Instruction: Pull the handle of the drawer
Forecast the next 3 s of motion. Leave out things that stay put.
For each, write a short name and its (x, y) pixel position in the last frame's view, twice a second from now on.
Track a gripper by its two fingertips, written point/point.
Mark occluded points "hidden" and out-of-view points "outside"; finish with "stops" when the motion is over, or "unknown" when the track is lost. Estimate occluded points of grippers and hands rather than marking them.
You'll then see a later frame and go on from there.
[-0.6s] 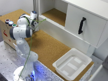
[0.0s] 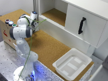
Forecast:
wooden drawer with black handle: (23, 30) (24, 30) (25, 31) (26, 32) (27, 32) (28, 34) (30, 35)
gripper: (33, 31)/(29, 28) (32, 30)/(31, 29) (32, 30)/(31, 29) (34, 31)/(33, 30) (36, 32)/(35, 31) (38, 33)/(37, 32) (39, 35)/(38, 33)

